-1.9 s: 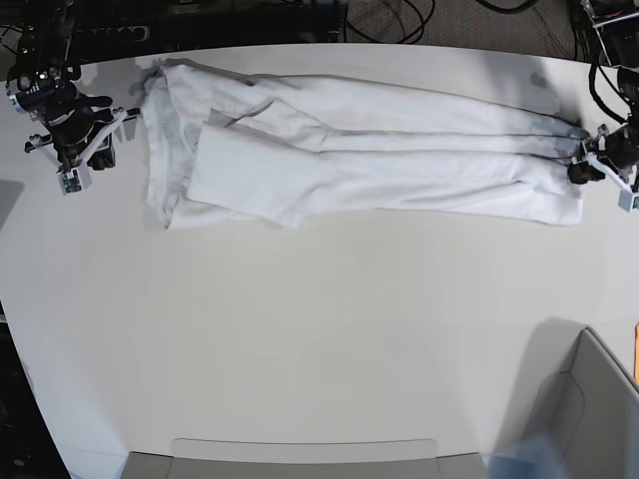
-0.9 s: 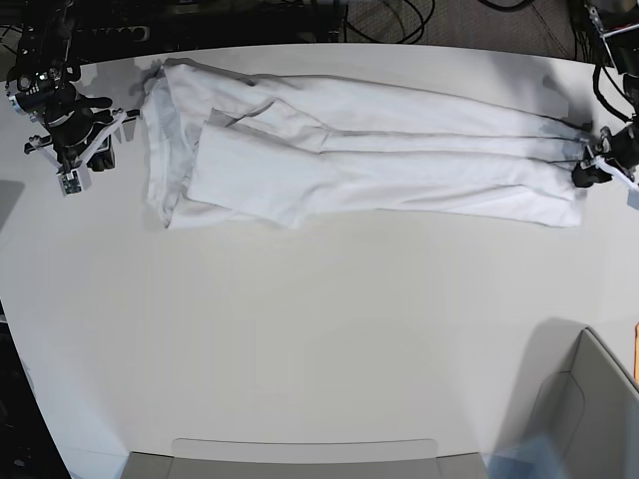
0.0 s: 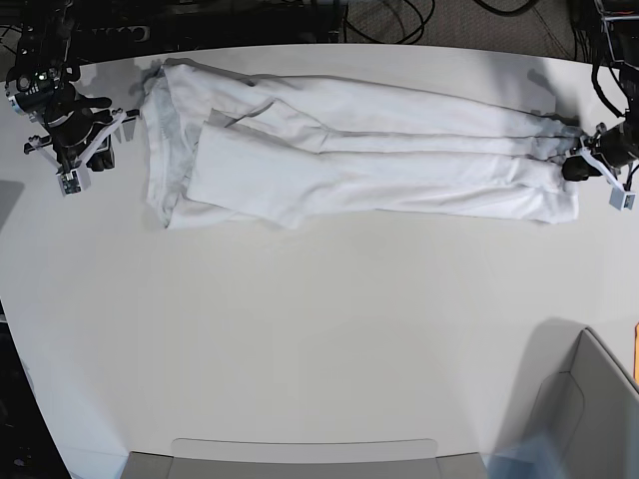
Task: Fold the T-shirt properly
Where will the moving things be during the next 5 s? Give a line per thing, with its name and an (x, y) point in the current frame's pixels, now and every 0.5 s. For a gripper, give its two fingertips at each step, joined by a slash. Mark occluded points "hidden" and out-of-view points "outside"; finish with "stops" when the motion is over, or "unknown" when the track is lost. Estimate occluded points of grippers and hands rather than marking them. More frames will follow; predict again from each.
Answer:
white T-shirt: (340, 150) (350, 146) (357, 148) (346, 148) (333, 146) (326, 145) (320, 145) stops
robot's left gripper: (542, 135)/(538, 134) (579, 149)/(576, 150) (602, 172)/(598, 172) (538, 155)/(533, 153) (460, 164)/(455, 162) (410, 157)/(404, 155) (371, 157)/(366, 153) (355, 161)/(350, 158) (352, 155)/(342, 147) (352, 155)/(339, 146) (357, 166)/(345, 157)
robot's right gripper: (103, 164)/(97, 165) (104, 168)/(97, 169) (105, 168)/(99, 169) (108, 168)/(101, 169) (126, 169)/(119, 170) (126, 168)/(119, 169) (126, 167)/(119, 169) (130, 166)/(123, 167) (130, 166)/(123, 167) (135, 163)/(119, 166) (136, 163)/(119, 166)

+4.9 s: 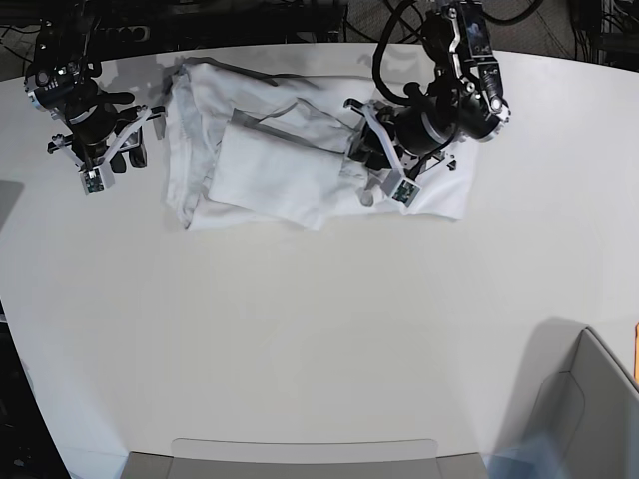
white T-shirt: (316, 145) (316, 145) (316, 145) (316, 145) (316, 145) (316, 145) (341, 152) (308, 174) (227, 222) (190, 271) (213, 278)
robot's left gripper: (354, 156)/(341, 147) (361, 171)/(358, 169) (395, 179)/(395, 179) (296, 176)/(295, 176) (341, 174)/(335, 169) (342, 170)/(337, 165) (343, 168)/(337, 164) (346, 156)/(341, 151) (379, 160)/(373, 155) (403, 151)/(397, 147) (404, 150)/(398, 146)
robot's right gripper: (136, 163)/(119, 166) (136, 163)/(118, 166) (136, 165)/(118, 167) (135, 165)/(118, 167) (175, 169)/(151, 170) (175, 148)/(160, 144) (259, 156)/(245, 154) (270, 181)/(265, 181) (99, 247)/(94, 247) (162, 291)/(156, 293) (222, 301)/(217, 304)

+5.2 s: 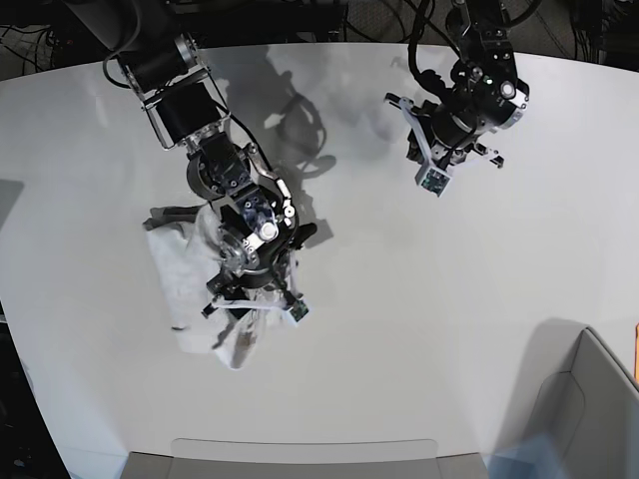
white T-shirt: (222, 280) (235, 269) (232, 267) (230, 269) (262, 294) (288, 314) (292, 316) (313, 313) (318, 313) (389, 309) (495, 297)
robot's left gripper: (403, 151)/(398, 147) (403, 170)/(397, 166) (282, 265)/(282, 265) (209, 203)/(209, 202) (255, 243)/(255, 242) (305, 321)/(305, 321) (267, 294)/(266, 294) (323, 318)/(322, 317) (302, 323)/(302, 323) (370, 280)/(370, 280) (504, 281)/(504, 281)
robot's right gripper: (255, 292)/(233, 307) (280, 327)/(248, 347) (112, 289)/(112, 289) (117, 282)/(116, 282) (198, 229)/(198, 229) (149, 279)/(148, 279) (165, 337)/(165, 337) (250, 298)/(250, 298) (167, 244)/(166, 244) (154, 228)/(153, 228) (156, 232)/(156, 232)

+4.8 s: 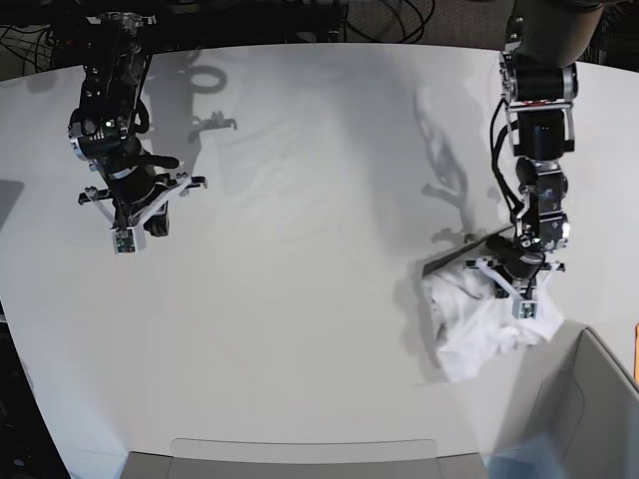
white T-shirt: (492, 301) (499, 291) stops
robot's left gripper: (486, 274)/(485, 274) (527, 352)/(526, 352) (512, 340)/(484, 336) (517, 345)/(487, 341) (512, 336)/(484, 332) (486, 322)/(459, 312) (464, 381)/(443, 375) (409, 387)/(385, 375) (398, 372)/(373, 360) (501, 407)/(490, 411) outside
robot's right gripper: (156, 230)/(156, 230) (155, 229)/(155, 229) (149, 231)/(148, 231) (207, 287)/(174, 292) (215, 303)/(180, 308) (221, 299)/(186, 307) (229, 300)/(194, 307) stops

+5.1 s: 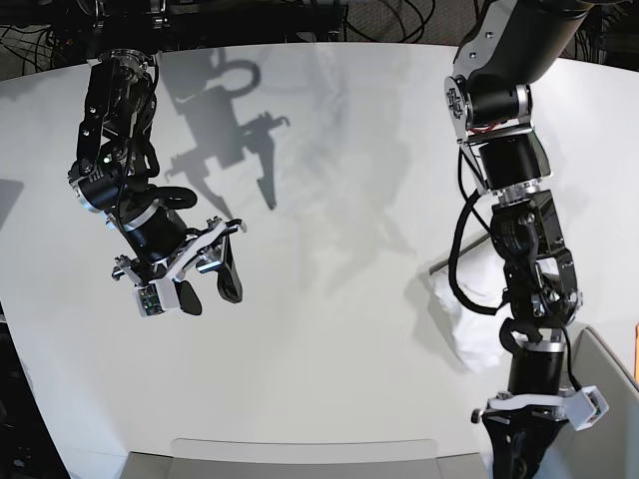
robot's left gripper: outside (460, 477)/(433, 474) outside outside (473, 472)/(448, 467) (469, 454)/(441, 448) (469, 452)/(442, 446) (467, 442)/(440, 435) (468, 441)/(440, 434) (468, 441)/(441, 434) (455, 438)/(454, 437)
robot's right gripper: (228, 297)/(194, 305) (229, 296)/(194, 303) (228, 296)/(193, 303) (228, 296)/(193, 303) (228, 296)/(193, 303) (227, 296)/(192, 303) (218, 294)/(202, 298) (233, 294)/(192, 304) (246, 291)/(199, 310) (245, 291)/(199, 311) (213, 299)/(212, 299)

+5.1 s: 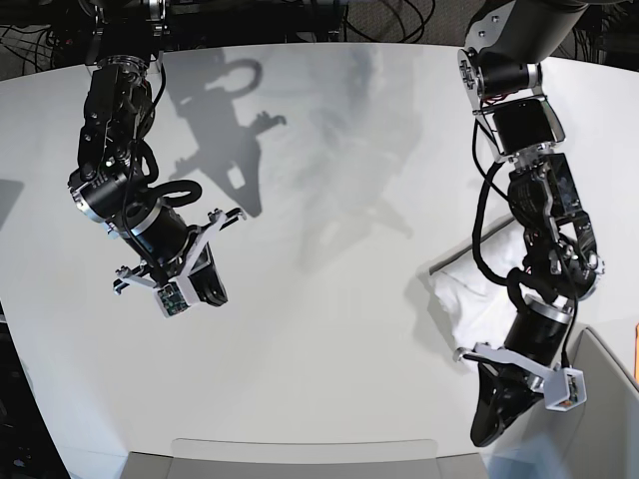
robot's left gripper: (454, 438)/(454, 438) (469, 442)/(439, 434) (481, 449)/(453, 443) (494, 445)/(462, 434) (493, 443)/(461, 431) (504, 399)/(504, 399) (513, 276)/(512, 276) (517, 106)/(517, 106) outside outside outside
robot's right gripper: (213, 299)/(212, 299) (215, 298)/(210, 300) (215, 298)/(210, 300) (215, 297)/(210, 299) (215, 297)/(210, 299) (215, 282)/(210, 285) (222, 223)/(217, 226) (205, 76)/(201, 78) outside outside outside

